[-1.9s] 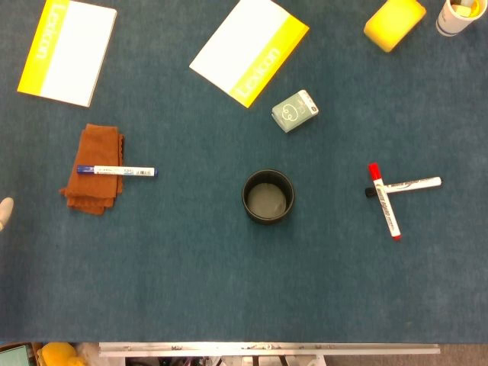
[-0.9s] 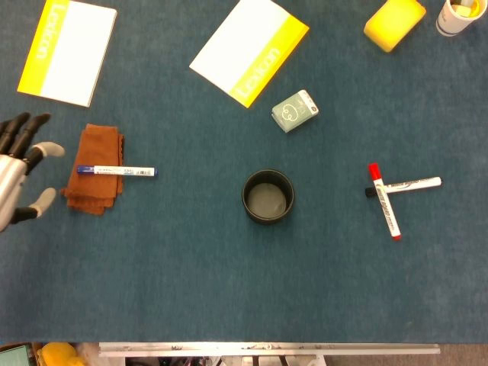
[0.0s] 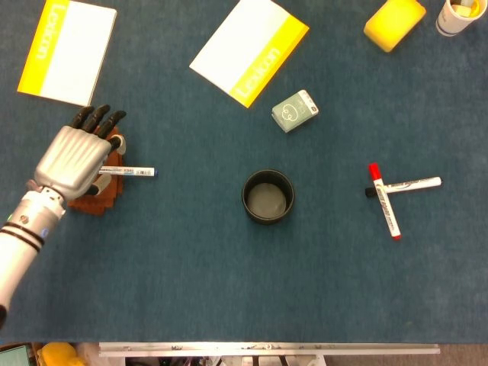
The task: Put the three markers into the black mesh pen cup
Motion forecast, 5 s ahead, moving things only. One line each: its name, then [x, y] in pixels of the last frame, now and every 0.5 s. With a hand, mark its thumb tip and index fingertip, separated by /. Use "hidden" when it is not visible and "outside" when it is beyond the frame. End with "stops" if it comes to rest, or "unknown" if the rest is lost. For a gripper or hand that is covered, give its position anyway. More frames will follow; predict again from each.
blue-capped white marker: [117, 171] [117, 171] [117, 171] [117, 171] [117, 171] [119, 169] [124, 164] [140, 159] [199, 188] [257, 191] [284, 183]
left robot hand: [109, 176]/[122, 152] [111, 181]/[121, 160] [127, 181]/[136, 161] [135, 179]/[142, 163] [135, 178]/[140, 166] [136, 176]/[140, 166] [143, 171]/[146, 161] [159, 167]/[161, 154] [213, 195]/[214, 180] [268, 196]/[269, 181] [297, 185]/[296, 169]

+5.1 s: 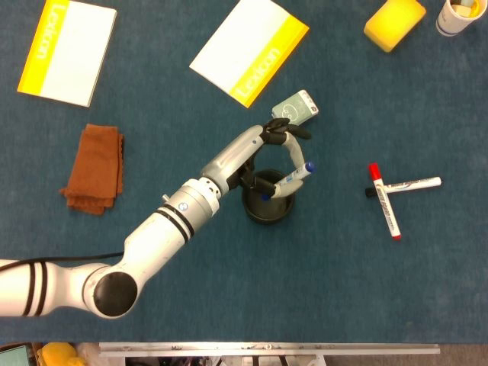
blue-capped white marker: [287, 181] [278, 181] [273, 191] stops
left robot hand: [301, 181]/[300, 166] [291, 180]/[291, 165] [245, 179]/[258, 117] [162, 164]/[180, 118] [101, 173]/[117, 128] [90, 179]/[104, 135] [85, 184]/[100, 140] [83, 186]/[96, 142] [77, 185]/[90, 141] stops
right robot hand: outside outside outside outside [442, 189]/[426, 165] [419, 205]/[397, 186] [404, 215]/[380, 197] [395, 217]/[372, 202] [376, 213]/[352, 197] [365, 213]/[343, 195] [365, 219]/[346, 202]

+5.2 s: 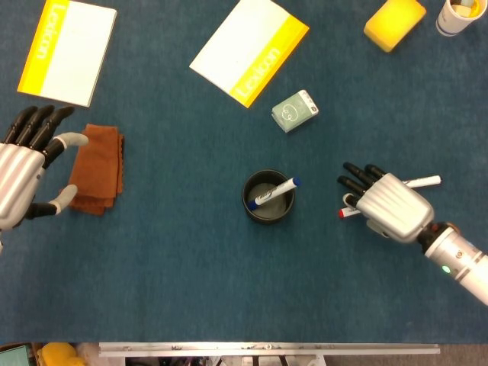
red-capped white marker: [377, 204] [377, 204] [380, 205] [369, 199] [346, 198] [304, 207] [275, 204] [262, 197] stops
black-capped white marker: [403, 185] [403, 185] [403, 185] [399, 167] [395, 153] stops
left robot hand: [75, 186]/[88, 141] [73, 185]/[85, 141] [72, 186]/[84, 141] [70, 184]/[82, 139] [70, 184]/[82, 138] [68, 184]/[81, 139] [64, 185]/[76, 140] [63, 186]/[75, 141] [65, 186]/[76, 141] stops
right robot hand: [368, 222]/[348, 206] [362, 216]/[347, 204] [363, 217]/[351, 205] [356, 212]/[349, 202] [341, 212]/[337, 199] [304, 217]/[301, 202] [274, 211]/[270, 197] [267, 206]/[251, 170] [319, 182]/[304, 153] [395, 160]/[392, 152] [401, 158]/[396, 149]

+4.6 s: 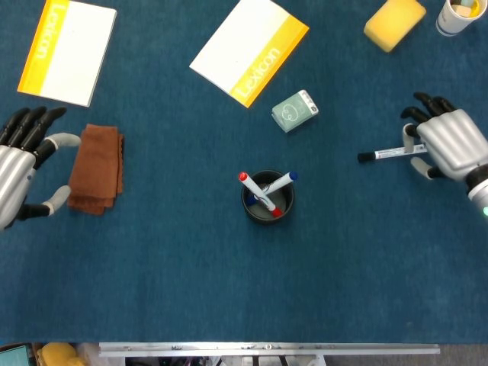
black-capped white marker: [395, 153] [395, 153] [395, 153] [395, 153] [396, 153] [396, 153] [383, 149] [343, 155] [297, 181] [265, 202] [256, 202]
left robot hand: [69, 188]/[80, 142] [66, 188]/[78, 143] [62, 188]/[73, 142] [61, 188]/[72, 142] [61, 186]/[72, 141] [60, 187]/[71, 141] [59, 186]/[69, 141] [59, 187]/[70, 141] [56, 189]/[67, 142] [48, 191]/[58, 145] [47, 190]/[56, 143]
right robot hand: [413, 159]/[409, 151] [397, 158]/[391, 148] [381, 158]/[374, 147] [379, 161]/[371, 149] [381, 162]/[374, 151] [383, 163]/[376, 153] [372, 160]/[368, 149] [338, 165]/[335, 153] [296, 189]/[292, 176] [265, 207]/[262, 194] [264, 207]/[242, 172]

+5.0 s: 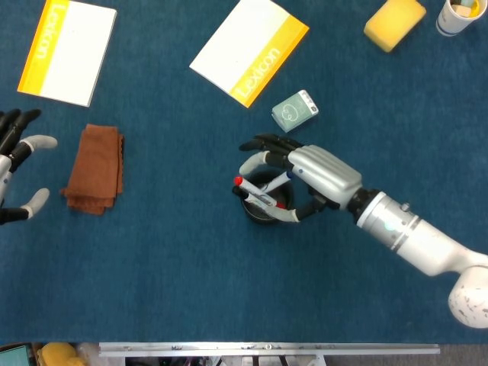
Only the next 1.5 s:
left robot hand: [47, 190]/[56, 143] [30, 184]/[34, 137] [15, 182]/[13, 135] [4, 191]/[0, 143]
right robot hand: [264, 207]/[242, 172] [377, 180]/[364, 138] [468, 158]/[462, 111] outside

